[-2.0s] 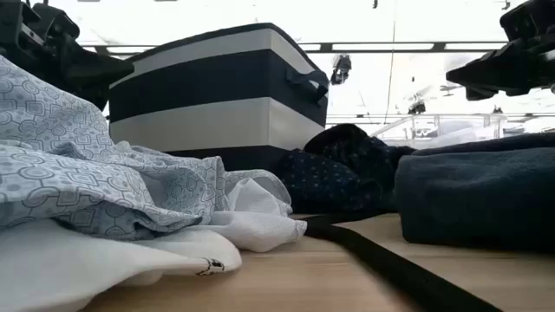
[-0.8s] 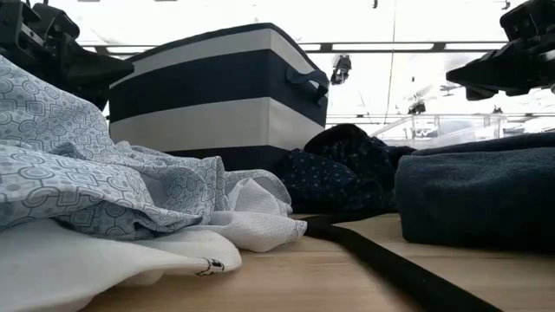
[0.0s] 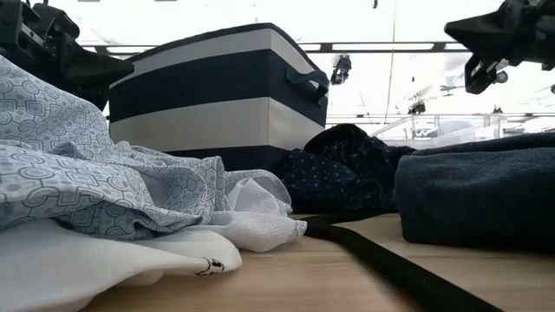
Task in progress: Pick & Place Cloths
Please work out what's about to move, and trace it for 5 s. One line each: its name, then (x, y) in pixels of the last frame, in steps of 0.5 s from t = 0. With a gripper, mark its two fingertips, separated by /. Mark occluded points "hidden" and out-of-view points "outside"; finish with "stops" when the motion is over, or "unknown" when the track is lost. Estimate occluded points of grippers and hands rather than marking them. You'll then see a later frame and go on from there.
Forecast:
dark floral garment: (343, 172) (343, 172) (343, 172) (343, 172) (343, 172) (345, 174) (346, 164) (348, 154) (340, 131) (325, 90) (331, 55)
robot's right gripper: (445, 27)/(445, 27) (441, 33)/(441, 33) (401, 12)/(399, 17) (331, 49)/(337, 67) (310, 134)/(325, 125) (327, 203)/(340, 177) (333, 209)/(338, 199) (327, 165)/(327, 164) (319, 79)/(319, 78) (297, 3)/(298, 2) outside

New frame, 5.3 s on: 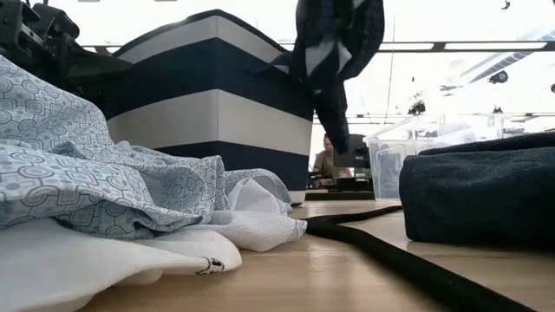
dark floral garment: (335, 35) (291, 4) (265, 19) hidden hidden hidden hidden hidden hidden hidden hidden
striped fabric basket: (208, 113) (210, 113) (210, 113) (210, 113) (210, 113) (210, 113) (212, 114) (215, 116) (203, 121) (190, 121) (188, 120)
robot's right gripper: outside outside outside (243, 52)/(248, 55) (245, 35)/(258, 49) (233, 3)/(238, 19) (244, 39)/(248, 42) (256, 52)/(256, 52) (275, 67)/(274, 66) (270, 47)/(275, 45) (279, 17)/(288, 20)

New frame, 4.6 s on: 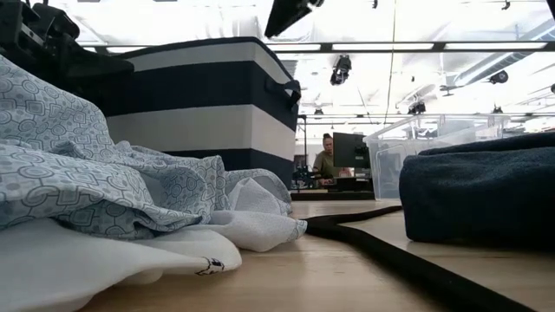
navy drawstring shorts: (487, 193) (487, 193) (487, 193) (486, 195) (485, 197) (481, 190) (461, 145) (442, 100) (388, 58) (360, 47) (391, 66)
robot's right gripper: (269, 35)/(276, 33) (278, 16)/(287, 19) outside/(290, 6) (353, 23)/(364, 44) (445, 110)/(463, 128) (463, 189)/(471, 191) (434, 200)/(434, 200) (403, 98)/(404, 98) (334, 19)/(335, 19) (336, 14)/(337, 14) (387, 32)/(387, 32)

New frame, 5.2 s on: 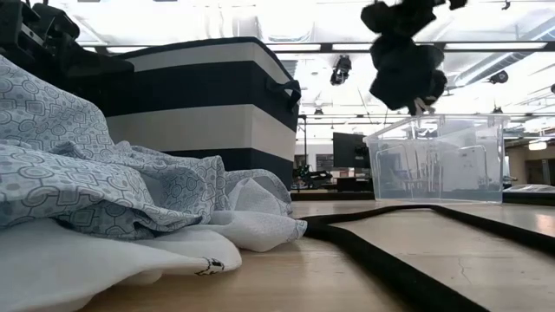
navy drawstring shorts: (406, 76) (421, 105) (429, 168) (430, 180) stops
robot's left gripper: (132, 69)/(131, 68) (132, 69)/(131, 68) (132, 70)/(131, 68) (132, 69)/(131, 68) (132, 69)/(131, 68) (132, 69)/(131, 68) (132, 69)/(131, 68) (132, 70)/(131, 68) (104, 9)/(102, 6) (114, 19)/(100, 2) outside
robot's right gripper: (399, 47)/(400, 47) (411, 74)/(413, 73) (396, 75)/(413, 69) (321, 40)/(341, 44) outside outside outside outside outside (325, 4)/(325, 4) (374, 20)/(374, 20)

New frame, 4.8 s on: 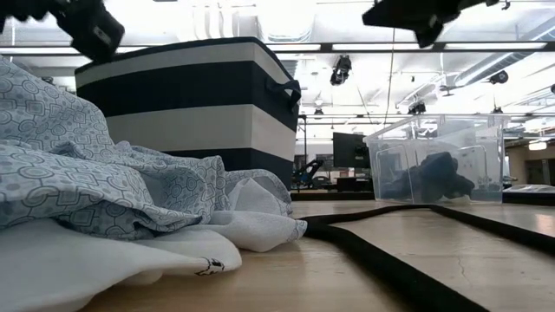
light blue patterned garment: (117, 173) (119, 175) (120, 177) (124, 182) (118, 182) (110, 142) (124, 105) (152, 77) (172, 55) (172, 59) (165, 71)
robot's left gripper: outside outside (9, 94)/outside (24, 168)/outside outside (99, 16)/(88, 17) outside outside outside (217, 10)/(219, 14) (191, 69)/(190, 70)
robot's right gripper: (362, 20)/(362, 20) (391, 35)/(391, 35) (395, 56)/(395, 56) stops

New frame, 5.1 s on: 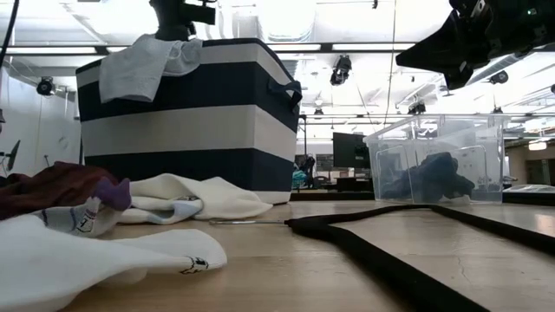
robot's left gripper: (191, 69)/(191, 70) (194, 54)/(192, 63) (183, 41)/(174, 40) (177, 20)/(170, 38) outside/(136, 8) (146, 34)/(138, 64) (151, 3)/(149, 33) (168, 21)/(168, 29) (170, 26)/(171, 28) (173, 23)/(174, 24) (177, 25)/(178, 25)
robot's right gripper: (395, 60)/(395, 60) (392, 77)/(392, 77) (388, 75)/(388, 75) (388, 75)/(388, 75) (388, 75)/(388, 75) (388, 75)/(388, 75) stops

